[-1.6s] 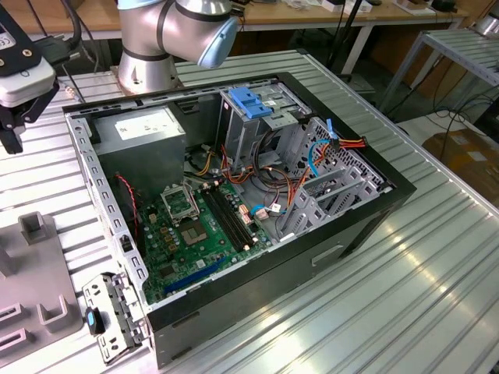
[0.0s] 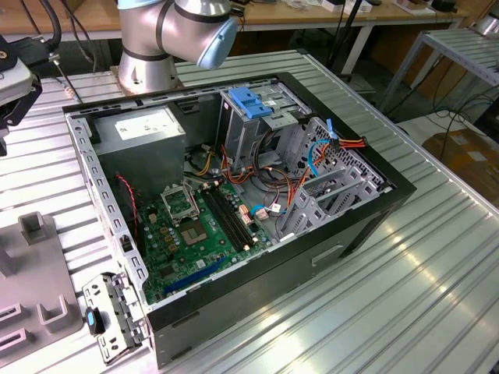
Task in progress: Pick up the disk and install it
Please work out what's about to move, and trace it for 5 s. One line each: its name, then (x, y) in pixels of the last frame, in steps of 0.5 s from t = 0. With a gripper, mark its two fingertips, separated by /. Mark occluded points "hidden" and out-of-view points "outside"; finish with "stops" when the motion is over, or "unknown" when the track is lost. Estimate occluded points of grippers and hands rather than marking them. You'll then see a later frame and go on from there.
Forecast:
gripper: (7, 157)/(6, 157) (0, 159)/outside outside outside outside outside outside outside outside outside outside

